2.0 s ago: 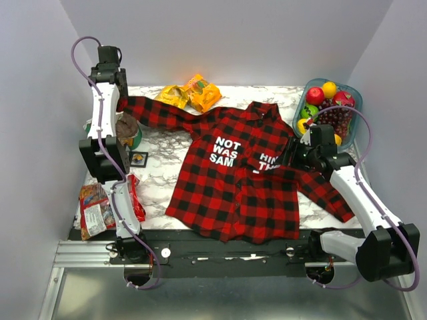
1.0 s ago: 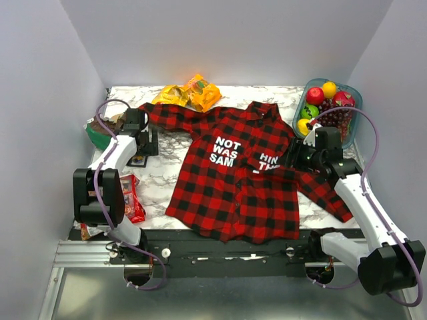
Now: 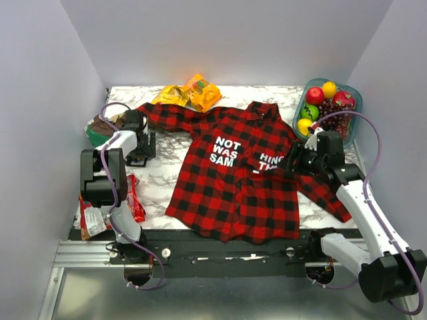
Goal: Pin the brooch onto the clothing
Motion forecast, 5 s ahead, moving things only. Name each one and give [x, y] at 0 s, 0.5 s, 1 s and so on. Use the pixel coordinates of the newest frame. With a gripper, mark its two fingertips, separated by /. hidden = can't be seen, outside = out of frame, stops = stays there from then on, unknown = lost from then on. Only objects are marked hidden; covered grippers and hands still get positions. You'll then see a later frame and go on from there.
round brooch: [137, 159] hidden hidden hidden hidden [179, 159] stops
robot's left gripper: [131, 157]/[150, 157] [132, 158]/[148, 158] [136, 158]/[146, 158] [142, 156]/[152, 157] [170, 150]/[178, 151] [194, 152]/[204, 155] [177, 150]/[194, 153] [172, 154]/[186, 157] [172, 156]/[186, 159] [177, 156]/[185, 158] [180, 154]/[188, 156]
robot's right gripper: [279, 164]/[290, 167] [279, 165]/[291, 168] [279, 166]/[291, 169] [279, 166]/[291, 169] [278, 167]/[290, 170] [275, 167]/[287, 169] [273, 173]/[285, 175] stops

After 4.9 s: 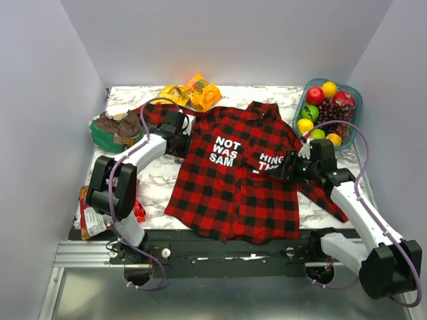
round brooch: [179, 159] [179, 159] [179, 159] [177, 159] hidden hidden hidden [225, 172] [231, 183] [230, 185] [230, 187]
robot's left gripper: [180, 154]/[187, 156] [174, 158]/[190, 160] [172, 158]/[187, 159] [173, 156]/[184, 158] [174, 159]/[177, 160] [171, 160]/[171, 160] [186, 146]/[186, 146] [224, 170]/[224, 170] [229, 179]/[229, 179] [229, 181]/[229, 181] [229, 183]/[229, 183]
robot's right gripper: [272, 174]/[283, 177] [271, 173]/[282, 176] [272, 174]/[282, 176] [271, 174]/[282, 176] [273, 176]/[283, 178] [273, 177]/[284, 177] [273, 177]/[284, 178] [261, 169]/[267, 164] [245, 180]/[247, 174] [235, 187]/[236, 181] [232, 185]/[232, 185]

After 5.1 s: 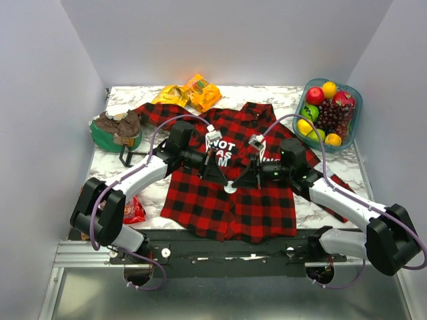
robot's left gripper: [229, 183]/[229, 183] [229, 181]/[230, 186] [228, 183]/[229, 186] [227, 182]/[227, 183] [227, 182]/[227, 182] [227, 183]/[227, 183] [227, 184]/[227, 184] [226, 183]/[226, 183] [226, 185]/[226, 185] [228, 192]/[228, 192] [228, 193]/[228, 193]

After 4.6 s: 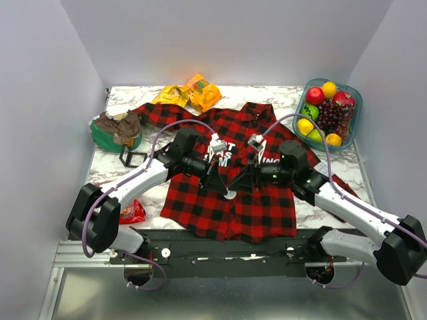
round brooch: [230, 193] [230, 194] [230, 195] [230, 196] [230, 197] [230, 196] [231, 181] [230, 158] [231, 151] stops
robot's left gripper: [228, 192]/[228, 192] [228, 193]/[228, 193] [228, 193]/[228, 193] [228, 195]/[228, 195] [228, 197]/[228, 197] [228, 189]/[230, 199] [217, 157]/[225, 171] [216, 147]/[222, 157] [226, 152]/[229, 159] [230, 152]/[232, 156] [231, 153]/[232, 155]
robot's right gripper: [229, 187]/[231, 182] [228, 190]/[229, 187] [228, 191]/[228, 190] [228, 192]/[228, 191] [228, 193]/[228, 193] [228, 192]/[228, 192] [228, 174]/[228, 174] [232, 147]/[232, 147] stops

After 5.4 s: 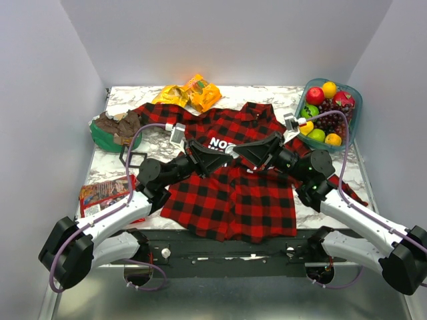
round brooch: [232, 151] [232, 151] [208, 131] [217, 123] [214, 134] [211, 131] [202, 125] [201, 125] [200, 125] hidden hidden
robot's left gripper: [232, 154]/[232, 154] [231, 154]/[231, 154] [207, 135]/[207, 135] [215, 126]/[215, 126] [212, 137]/[212, 137] [210, 133]/[210, 133] [200, 128]/[200, 128] [201, 127]/[201, 127] [194, 131]/[194, 131] [198, 123]/[198, 123] [194, 126]/[194, 126]
robot's right gripper: [234, 147]/[234, 147] [237, 149]/[242, 143] [242, 162]/[255, 159] [242, 152]/[258, 152] [237, 149]/[252, 150] [232, 147]/[247, 148] [220, 138]/[235, 141] [219, 131]/[234, 133] [226, 143]/[241, 144] [244, 145]/[260, 144] [259, 163]/[274, 160]

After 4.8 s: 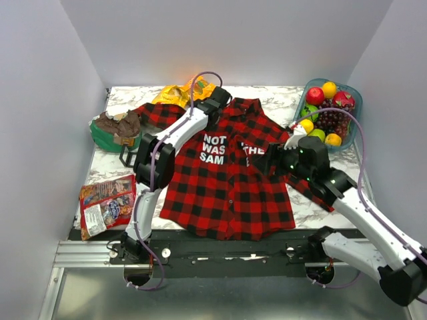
round brooch: hidden hidden hidden hidden hidden hidden [221, 122] [224, 123] [223, 128] [222, 133] [221, 137]
robot's left gripper: [194, 125]/[194, 125] [197, 124]/[197, 124] [201, 129]/[201, 129] [205, 131]/[205, 131] [211, 126]/[211, 126] [215, 129]/[215, 129] [219, 127]/[219, 127] [223, 126]/[223, 126] [222, 128]/[222, 128] [220, 139]/[220, 139] [220, 140]/[220, 140]
robot's right gripper: [254, 163]/[269, 160] [259, 167]/[273, 163] [260, 171]/[273, 167] [258, 174]/[271, 170] [256, 176]/[269, 172] [253, 178]/[266, 174] [250, 180]/[263, 177] [248, 183]/[261, 180] [245, 183]/[258, 181] [240, 163]/[254, 160] [232, 147]/[245, 141]

